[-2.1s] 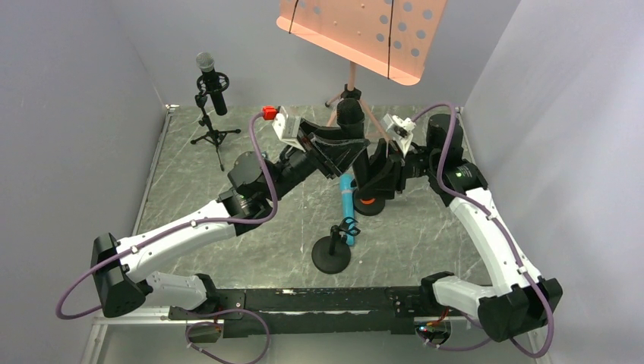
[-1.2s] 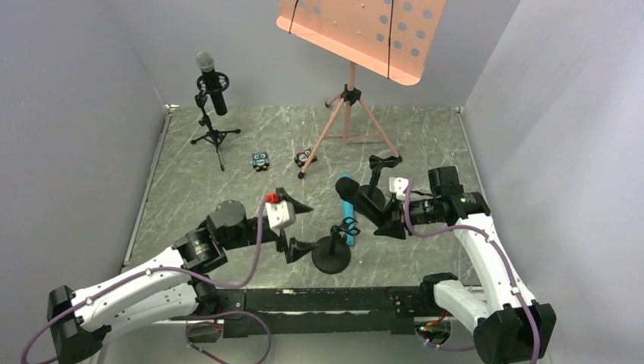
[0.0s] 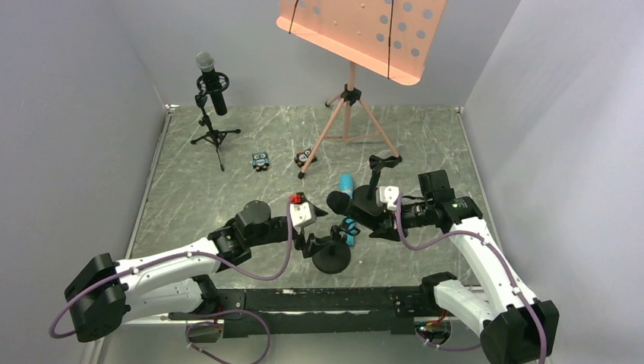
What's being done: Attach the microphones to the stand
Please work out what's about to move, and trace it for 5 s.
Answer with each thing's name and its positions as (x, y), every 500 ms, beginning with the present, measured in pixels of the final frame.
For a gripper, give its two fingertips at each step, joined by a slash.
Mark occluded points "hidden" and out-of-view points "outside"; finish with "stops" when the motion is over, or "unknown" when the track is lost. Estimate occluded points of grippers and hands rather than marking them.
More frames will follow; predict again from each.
black handheld microphone: (360, 211) (361, 195) (357, 194) (355, 193) (348, 192) (304, 191) (302, 195) (306, 199) (314, 202) (323, 202) (324, 202)
robot's left gripper: (328, 214)/(335, 241) (336, 184)/(347, 216) (352, 178)/(359, 203) (361, 186)/(364, 201) (357, 185)/(360, 198) (312, 178)/(317, 193) (310, 187)/(315, 201) (316, 188)/(320, 202) (324, 191)/(328, 205) (332, 191)/(335, 204) (332, 192)/(335, 204)
robot's right gripper: (369, 234)/(369, 223) (365, 218)/(364, 206) (362, 223)/(360, 211) (361, 223)/(360, 212) (362, 232)/(358, 203) (370, 220)/(371, 194) (359, 221)/(359, 221) (355, 229)/(355, 229) (354, 231)/(352, 225) stops

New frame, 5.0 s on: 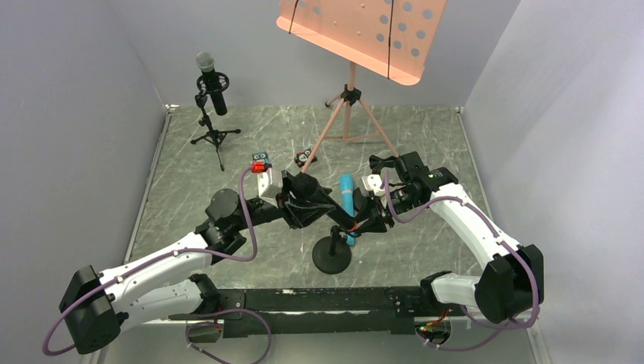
black handheld microphone: (324, 202) (325, 203) (328, 205) (331, 206) (333, 210) (335, 214) (336, 217) stops
robot's left gripper: (332, 192)/(335, 205) (331, 192)/(335, 205) (337, 196)/(340, 208) (342, 197)/(345, 209) (340, 204)/(343, 216) (343, 210)/(345, 222) (343, 212)/(345, 224) (327, 223)/(334, 240) (312, 224)/(320, 248) (310, 230)/(316, 259) (327, 224)/(331, 244)
robot's right gripper: (355, 233)/(352, 224) (355, 234)/(351, 223) (357, 237)/(352, 221) (366, 229)/(364, 211) stops

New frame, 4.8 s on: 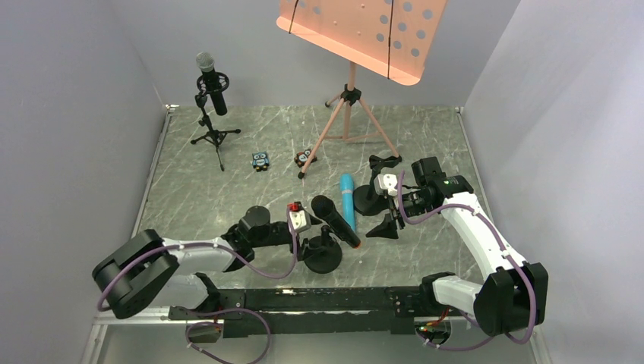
black handheld microphone: (335, 220) (335, 220) (335, 220) (334, 220) (304, 188) (257, 132) (227, 126) (197, 129) (177, 132) (178, 137) (182, 144)
round-base stand with ring clip: (324, 248) (324, 248) (324, 248) (324, 248) (293, 224) (254, 179) (232, 172) (211, 176) (197, 179) (199, 180) (204, 180)
robot's left gripper: (322, 223)/(327, 247) (330, 229)/(332, 244) (334, 238)/(336, 253) (333, 241)/(334, 246) (304, 219)/(306, 224) (254, 164)/(259, 166) (233, 158)/(238, 159) (200, 166)/(206, 166) (193, 168)/(198, 167) (188, 166)/(202, 163) (179, 160)/(206, 155)

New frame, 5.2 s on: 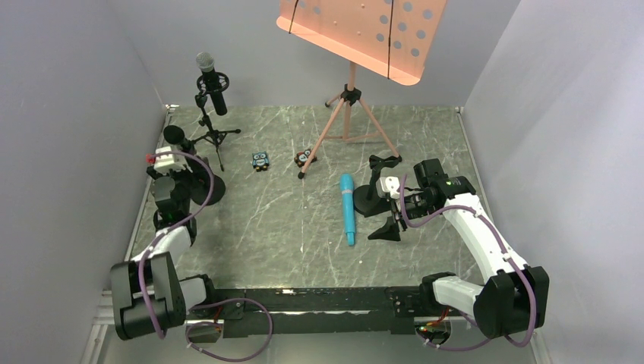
blue microphone: (348, 208) (348, 208) (348, 208) (348, 208) (348, 208) (349, 208) (344, 208) (339, 203) (334, 197) (349, 186) (384, 177)
robot's left gripper: (177, 165)/(205, 158) (172, 182)/(199, 169) (219, 191)/(241, 190) (271, 218)/(292, 221) (321, 210)/(348, 212) (334, 217)/(357, 217) (330, 219)/(347, 221) (321, 219)/(330, 221) (306, 222)/(314, 227) (346, 198)/(352, 205) (377, 198)/(382, 206)
robot's right gripper: (368, 237)/(364, 216) (377, 225)/(377, 203) (387, 217)/(395, 190) (383, 206)/(394, 185) (400, 192)/(420, 179) (401, 190)/(422, 178) (401, 189)/(422, 177) (401, 190)/(421, 177) (392, 206)/(406, 187) (378, 203)/(382, 179) (377, 184)/(378, 164)

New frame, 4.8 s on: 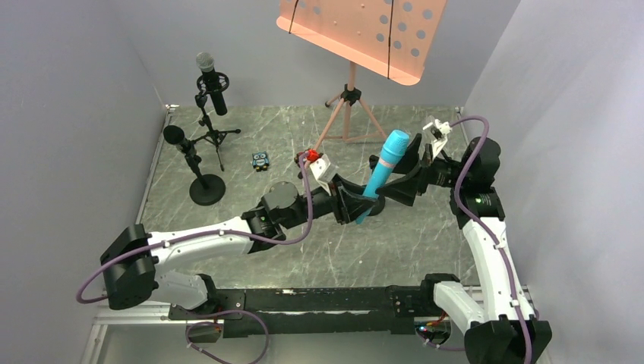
blue microphone: (382, 175) (387, 180) (390, 184) (391, 183) (404, 180) (417, 177) (427, 175) (427, 176) (426, 176) (425, 178) (414, 182)
round-base stand with spring clamp: (372, 187) (372, 187) (372, 187) (372, 187) (372, 187) (372, 187) (372, 187) (352, 200) (330, 216) (321, 223) (321, 223)
robot's left gripper: (373, 192)/(378, 200) (379, 202)/(384, 209) (380, 199)/(385, 207) (374, 192)/(384, 209) (331, 176)/(343, 202) (357, 175)/(366, 199) (376, 169)/(386, 187) (377, 178)/(380, 182) (334, 207)/(337, 213) (318, 203)/(329, 224) (300, 200)/(315, 227)
robot's right gripper: (376, 188)/(379, 167) (378, 180)/(378, 163) (378, 182)/(377, 171) (379, 181)/(379, 173) (405, 161)/(410, 151) (412, 173)/(418, 167) (413, 172)/(419, 165) (413, 173)/(419, 166) (413, 174)/(419, 167) (412, 175)/(417, 168) (403, 182)/(407, 173)

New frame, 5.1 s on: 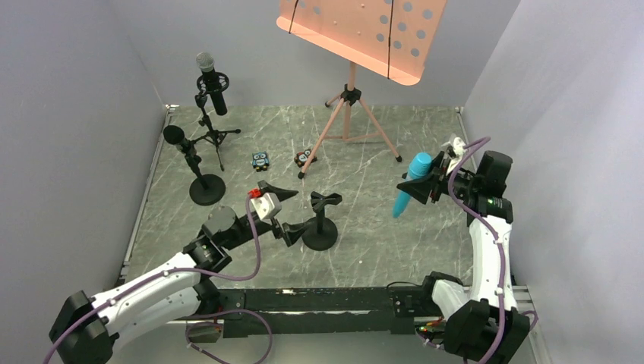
blue microphone: (412, 183) (397, 190) (385, 189) (367, 180) (351, 180) (337, 187) (334, 190) stops
robot's left gripper: (298, 193)/(314, 221) (304, 193)/(312, 223) (316, 190)/(319, 218) (318, 190)/(321, 211) (320, 200)/(320, 205) (319, 200)/(320, 207) (317, 201)/(318, 208) (309, 189)/(318, 217) (289, 194)/(301, 224) (269, 204)/(284, 233) (264, 204)/(281, 233)
robot's right gripper: (398, 184)/(402, 175) (379, 197)/(382, 187) (375, 192)/(377, 182) (356, 188)/(356, 176) (341, 189)/(341, 177) (326, 200)/(324, 188) (322, 201)/(321, 190) (323, 205)/(322, 188) (335, 211)/(332, 181) (336, 218)/(331, 191) (333, 210)/(330, 196)

